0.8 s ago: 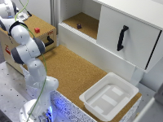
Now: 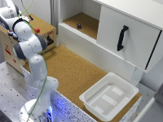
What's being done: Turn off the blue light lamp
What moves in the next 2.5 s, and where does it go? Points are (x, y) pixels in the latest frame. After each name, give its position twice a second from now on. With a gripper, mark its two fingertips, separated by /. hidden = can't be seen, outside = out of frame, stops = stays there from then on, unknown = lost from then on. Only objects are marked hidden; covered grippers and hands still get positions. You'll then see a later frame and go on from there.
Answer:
gripper: (15, 29)/(15, 29) (16, 28)/(16, 28) (19, 19)/(17, 20) (31, 21)/(22, 23) (41, 28)/(32, 29) (46, 36)/(38, 33)

